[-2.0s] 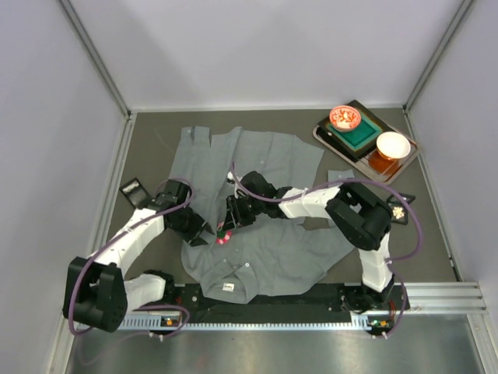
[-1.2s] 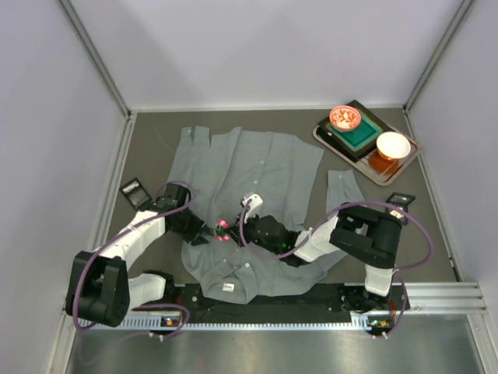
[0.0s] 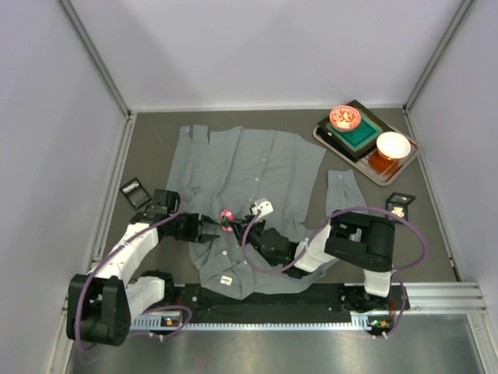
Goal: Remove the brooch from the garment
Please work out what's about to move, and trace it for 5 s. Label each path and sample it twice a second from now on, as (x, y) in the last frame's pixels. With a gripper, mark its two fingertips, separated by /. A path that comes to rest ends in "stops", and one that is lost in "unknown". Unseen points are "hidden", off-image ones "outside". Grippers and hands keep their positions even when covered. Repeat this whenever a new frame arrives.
pink and green flower brooch: (226, 220) (227, 220) (228, 220) (229, 220) (230, 221) (230, 224) (224, 238) (219, 239) (221, 233) (222, 235) (222, 238)
robot's left gripper: (218, 234)/(219, 225) (217, 226)/(217, 217) (217, 228)/(217, 220) (222, 229)/(222, 222) (223, 226)/(223, 222) (223, 225)/(223, 225) (215, 237)/(215, 237) (213, 240)/(213, 240) (213, 231)/(213, 231) (215, 232)/(215, 232) (217, 234)/(217, 234)
robot's right gripper: (230, 219)/(230, 219) (232, 220)/(232, 220) (231, 220)/(231, 220) (232, 219)/(232, 219) (233, 221)/(233, 221) (232, 223)/(234, 222) (229, 228)/(237, 223) (213, 246)/(222, 238) (216, 237)/(221, 235) (224, 236)/(225, 235) (223, 238)/(229, 236)

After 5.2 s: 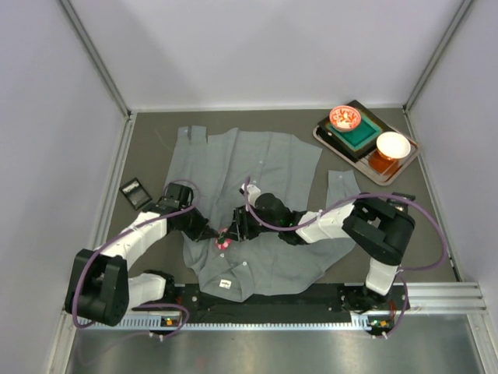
robot's right gripper: (224, 236)/(232, 232) (215, 230)/(225, 225) (219, 235)/(226, 232) (219, 238)/(225, 235) (217, 237)/(223, 234) (217, 236)/(223, 233) (215, 239)/(222, 235) (214, 241)/(221, 237) (207, 242)/(215, 237) (225, 237)/(227, 236) (220, 229)/(229, 225)

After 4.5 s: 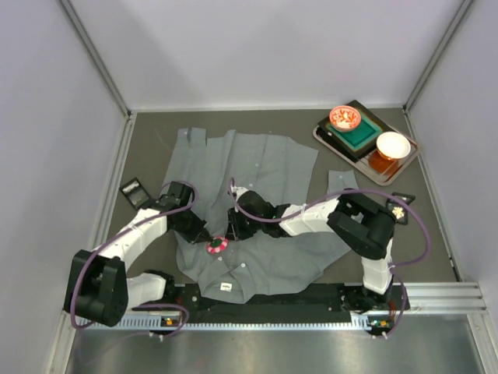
robot's right gripper: (226, 238)/(229, 237) (219, 228)/(228, 224) (215, 234)/(215, 234) (215, 239)/(215, 239) (214, 241)/(214, 241) (213, 241)/(213, 241) (209, 245)/(209, 245) (216, 243)/(219, 242) (214, 240)/(217, 239) (217, 240)/(225, 237) (220, 243)/(229, 240)

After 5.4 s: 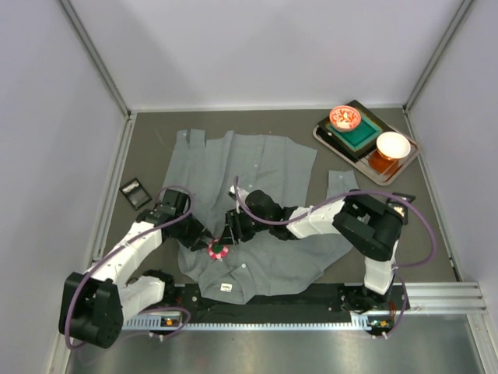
robot's left gripper: (207, 245)/(213, 238) (205, 240)/(206, 239) (210, 249)/(210, 249) (210, 252)/(210, 252) (210, 252)/(210, 252) (210, 251)/(210, 251) (210, 248)/(210, 248) (211, 243)/(211, 243) (207, 236)/(207, 236) (206, 244)/(206, 244) (206, 245)/(206, 245)
robot's right gripper: (219, 243)/(226, 240) (215, 234)/(217, 233) (213, 243)/(213, 243) (209, 243)/(209, 243) (209, 245)/(209, 245) (211, 245)/(211, 245) (212, 244)/(212, 244) (216, 224)/(218, 224) (227, 240)/(232, 238) (225, 251)/(233, 249) (221, 248)/(228, 248)

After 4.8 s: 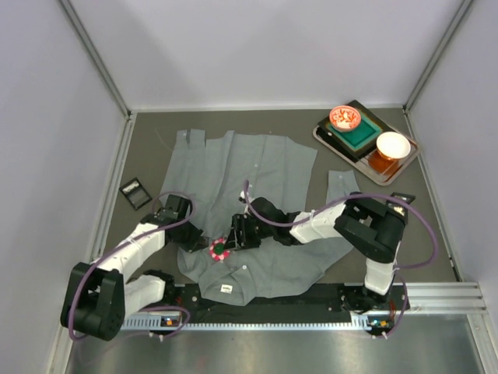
pink and green flower brooch: (219, 249) (217, 246) (220, 241) (223, 239) (226, 239) (235, 232) (249, 231) (258, 236) (262, 249) (262, 249) (257, 230)
robot's left gripper: (206, 245)/(206, 245) (206, 245)/(206, 245) (201, 243)/(201, 243) (194, 232)/(194, 232) (189, 236)/(189, 236) (185, 236)/(185, 235) (186, 224)/(192, 218) (221, 207)/(228, 204) (250, 233)/(255, 234) (259, 240)/(260, 240) (261, 230)/(261, 230)
robot's right gripper: (224, 249)/(233, 248) (218, 244)/(220, 244) (222, 234)/(222, 234) (227, 233)/(227, 233) (229, 236)/(229, 236) (234, 227)/(234, 227) (256, 224)/(256, 224) (260, 234)/(260, 234) (264, 243)/(264, 243) (263, 241)/(263, 241) (275, 228)/(288, 216)

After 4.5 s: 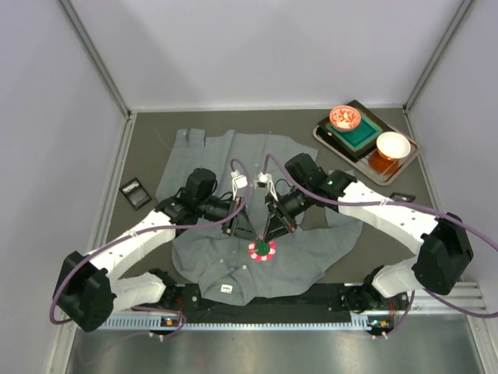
pink and green flower brooch: (262, 249) (256, 229) (250, 209) (246, 198) (244, 202) (247, 208) (246, 215) (248, 212) (245, 213) (243, 206) (236, 209)
robot's left gripper: (259, 239)/(260, 240) (260, 228)/(260, 228) (241, 197)/(241, 197) (237, 197)/(237, 197) (236, 201)/(236, 201) (236, 206)/(236, 206) (238, 213)/(238, 213) (239, 210)/(239, 210) (236, 212)/(237, 209) (231, 223)/(231, 223) (231, 224)/(232, 224)
robot's right gripper: (263, 241)/(263, 241) (278, 227)/(292, 215) (242, 242)/(255, 229) (219, 227)/(232, 215) (217, 224)/(230, 212) (221, 209)/(235, 200) (247, 202)/(263, 196) (258, 215)/(264, 213) (252, 214)/(252, 214) (253, 209)/(253, 209) (239, 209)/(239, 209)

